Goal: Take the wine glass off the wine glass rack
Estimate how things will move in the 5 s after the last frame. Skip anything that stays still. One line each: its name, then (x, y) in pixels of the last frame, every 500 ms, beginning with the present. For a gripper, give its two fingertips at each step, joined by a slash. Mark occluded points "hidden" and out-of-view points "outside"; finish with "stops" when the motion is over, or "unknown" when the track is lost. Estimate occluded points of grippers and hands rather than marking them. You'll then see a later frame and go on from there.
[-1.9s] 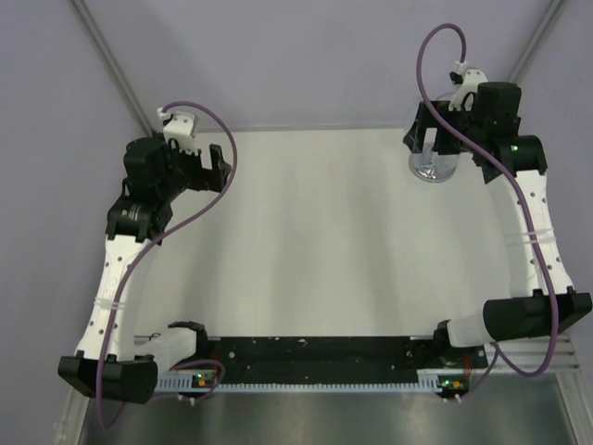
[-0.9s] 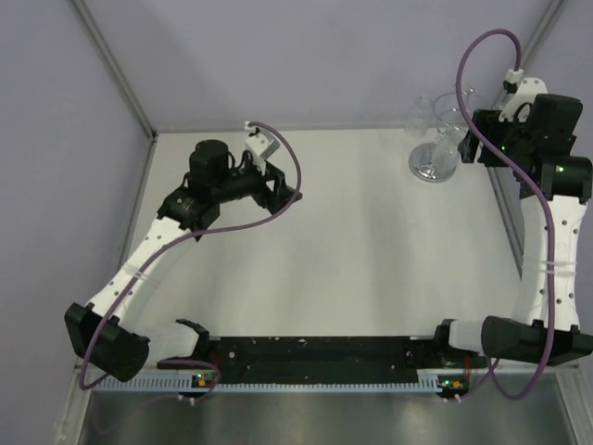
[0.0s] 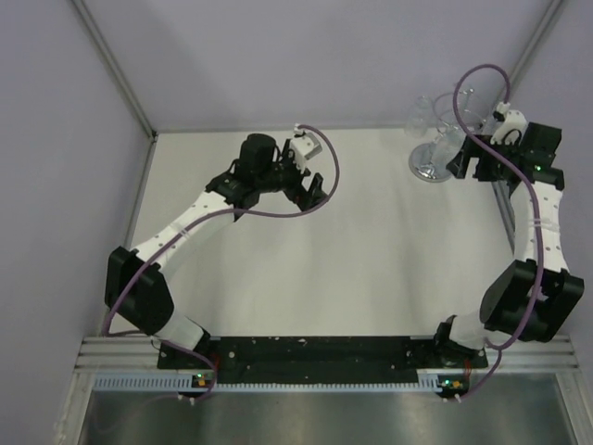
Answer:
clear wine glass: (447, 150) (447, 150) (447, 150) (447, 150) (447, 150) (445, 153) (435, 164) (402, 170) (362, 173) (353, 175) (353, 175)
robot's left gripper: (311, 175)/(329, 198) (318, 157)/(334, 182) (316, 150)/(333, 175) (315, 150)/(332, 175) (315, 147)/(332, 171) (317, 147)/(334, 171) (318, 151)/(334, 175) (319, 145)/(329, 173) (333, 142)/(337, 158) (347, 152)/(349, 164) (346, 160)/(346, 160)
robot's right gripper: (448, 166)/(477, 167) (439, 170)/(468, 161) (436, 162)/(464, 153) (432, 155)/(460, 145) (437, 153)/(459, 145) (439, 158)/(461, 150) (433, 169)/(455, 160) (381, 183)/(392, 171) (346, 189)/(351, 180) stops

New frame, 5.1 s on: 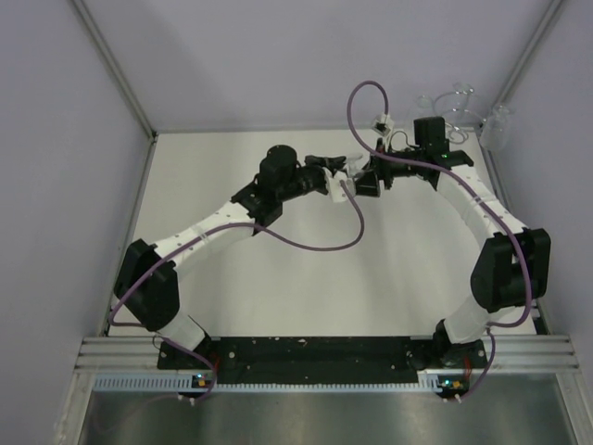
clear wine glass: (353, 175) (331, 197) (330, 201) (324, 191) (316, 189) (316, 185) (319, 183) stops
robot's left gripper: (345, 160)/(345, 160) (313, 185)/(313, 185) (313, 200)/(313, 200) (311, 194)/(311, 194) (305, 195)/(305, 195) (263, 185)/(277, 178) stops
robot's right gripper: (346, 192)/(353, 180) (356, 189)/(366, 168) (349, 196)/(355, 176) (330, 181)/(331, 179) (323, 175)/(324, 174) (319, 175)/(319, 174) (326, 173)/(326, 172) (328, 172)/(329, 172) (325, 172)/(330, 168) (313, 169)/(331, 155) (314, 152)/(338, 135)

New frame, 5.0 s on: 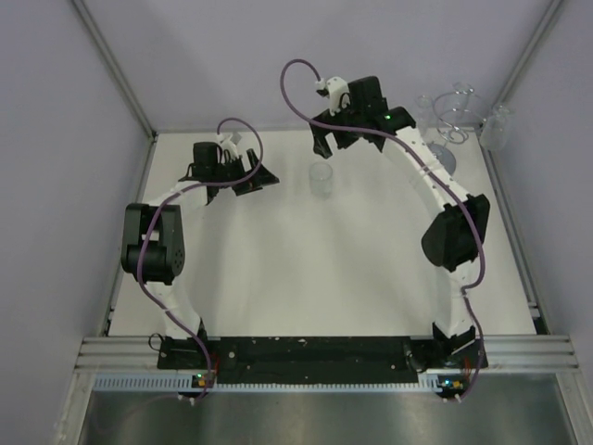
robot's left gripper: (262, 187)/(278, 180) (256, 185)/(274, 181) (178, 78)/(214, 91) (190, 111)/(222, 122) (154, 39)/(194, 58) (253, 148)/(279, 169) (171, 42)/(208, 55) (158, 22)/(185, 32) (218, 179)/(247, 192) (216, 169)/(246, 182) (216, 169)/(246, 182)
robot's right gripper: (315, 151)/(339, 133) (335, 181)/(358, 163) (353, 207)/(376, 189) (350, 201)/(374, 183) (347, 183)/(372, 167) (380, 136)/(412, 123) (377, 139)/(408, 126) (374, 144)/(404, 133) stops

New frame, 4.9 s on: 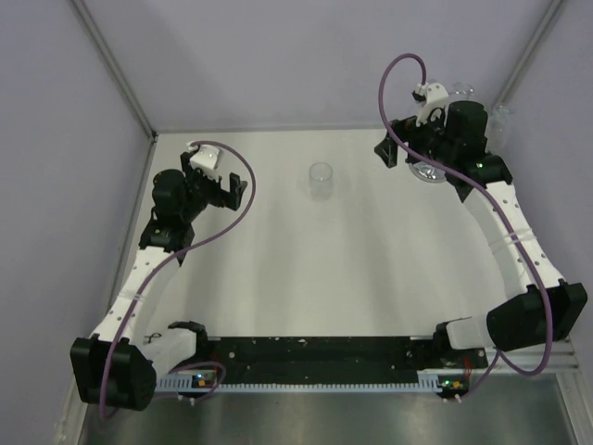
robot's left gripper: (216, 169)/(246, 182) (216, 169)/(246, 182) (216, 169)/(246, 182) (216, 169)/(246, 182) (189, 114)/(228, 133) (177, 89)/(219, 110) (155, 111)/(202, 129) (173, 104)/(214, 123) (195, 171)/(223, 184) (167, 111)/(211, 127) (212, 179)/(240, 192)
robot's right gripper: (376, 148)/(407, 137) (376, 149)/(406, 138) (374, 159)/(403, 149) (376, 159)/(406, 147) (376, 180)/(405, 169) (374, 180)/(402, 171) (373, 179)/(401, 171) (373, 166)/(402, 156) (376, 179)/(404, 166) (372, 188)/(398, 176) (371, 187)/(397, 174)

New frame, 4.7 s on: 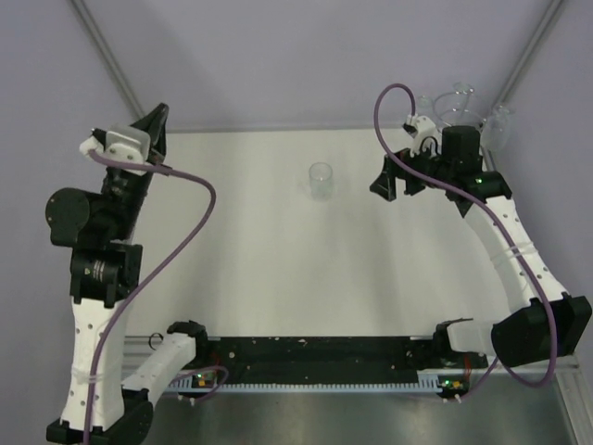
robot's left gripper: (169, 103)/(169, 103) (223, 190)/(238, 196) (190, 100)/(222, 112) (237, 158)/(265, 174) (283, 170)/(303, 191) (288, 165)/(306, 187) (282, 160)/(302, 182) (282, 157)/(302, 180) (283, 155)/(303, 178) (284, 152)/(304, 175) (286, 147)/(308, 168)
robot's right gripper: (371, 187)/(397, 175) (371, 187)/(397, 174) (383, 151)/(415, 136) (448, 118)/(486, 116) (489, 134)/(526, 136) (486, 133)/(521, 130) (484, 130)/(517, 127) (481, 134)/(510, 130) (483, 140)/(506, 136) (486, 140)/(510, 136) (503, 142)/(528, 141)

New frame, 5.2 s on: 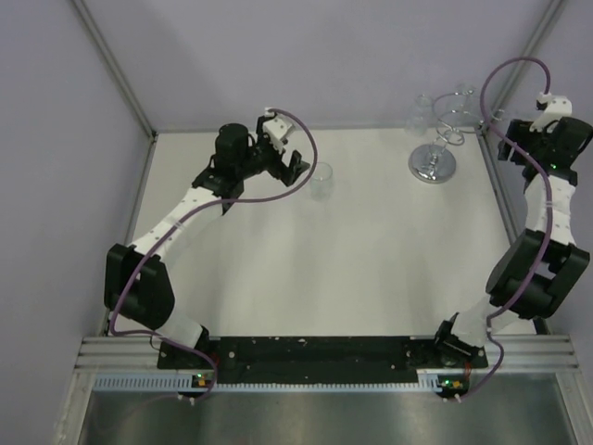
clear wine glass: (510, 134) (428, 106) (379, 99) (359, 101) (362, 97) (327, 113) (290, 137) (286, 189) (285, 199) (285, 203) (285, 204)
robot's left gripper: (289, 143)/(309, 165) (315, 128)/(329, 159) (333, 121)/(344, 144) (339, 103)/(349, 121) (346, 95)/(346, 95) (310, 102)/(310, 102) (277, 130)/(278, 130) (279, 183)/(279, 184) (276, 192)/(276, 192) (274, 190)/(279, 196) (274, 185)/(286, 198)
robot's right gripper: (502, 144)/(528, 146) (417, 109)/(431, 110) (365, 108)/(368, 119) (352, 106)/(354, 116) (351, 98)/(354, 113) (370, 114)/(376, 123) (383, 117)/(403, 112) (392, 133)/(419, 129) (422, 133)/(449, 136) (447, 131)/(473, 138) (445, 137)/(472, 142)

